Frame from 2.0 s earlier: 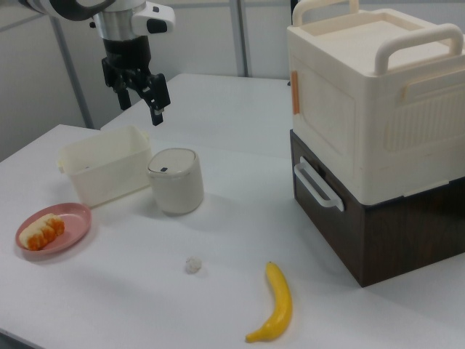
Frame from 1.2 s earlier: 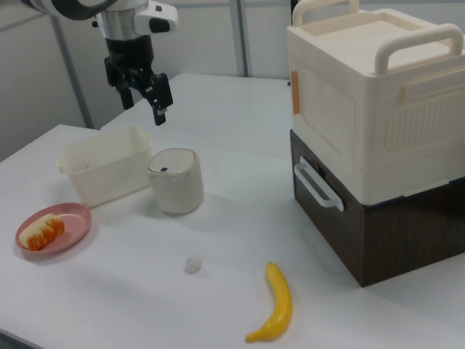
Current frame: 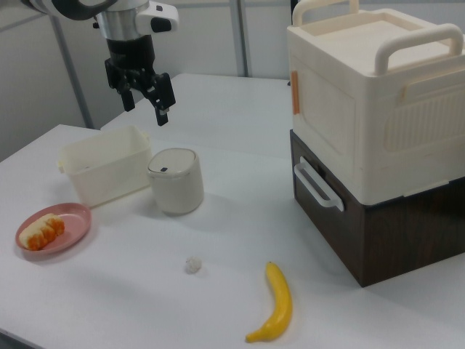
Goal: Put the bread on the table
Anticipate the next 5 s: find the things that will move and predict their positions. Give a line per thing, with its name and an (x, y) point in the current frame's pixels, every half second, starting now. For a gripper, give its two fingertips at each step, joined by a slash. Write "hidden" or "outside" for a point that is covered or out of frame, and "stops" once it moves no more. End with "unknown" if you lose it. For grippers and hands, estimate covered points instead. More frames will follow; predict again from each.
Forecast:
orange-topped bread roll: (42, 232) (42, 232) (42, 232) (42, 232) (42, 232) (42, 232) (42, 232) (42, 232) (42, 232) (42, 233) (51, 224)
gripper: (163, 124)/(133, 111) (161, 128)/(130, 116) (160, 129)/(128, 118) (148, 142)/(117, 134) (117, 149)/(85, 144) (85, 172)/(56, 172) (73, 180)/(43, 181) (68, 195)/(38, 200) (59, 212)/(30, 218) (57, 229)/(31, 235) (50, 232)/(44, 233)

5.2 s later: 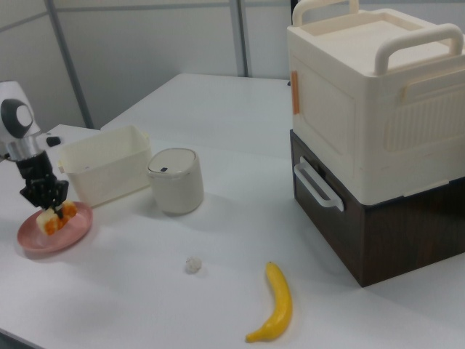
orange-topped bread roll: (57, 217) (92, 203) (126, 214) (142, 224) (139, 228) (137, 232) stops
gripper: (60, 220)/(55, 221) (94, 204)/(91, 204) (134, 215)/(131, 215) (152, 222)/(133, 221) (160, 203)/(136, 202) (181, 161)/(158, 155) (202, 151)/(173, 144) (202, 132)/(170, 124) (195, 128)/(160, 119) (193, 122)/(156, 114) (181, 122)/(151, 111)

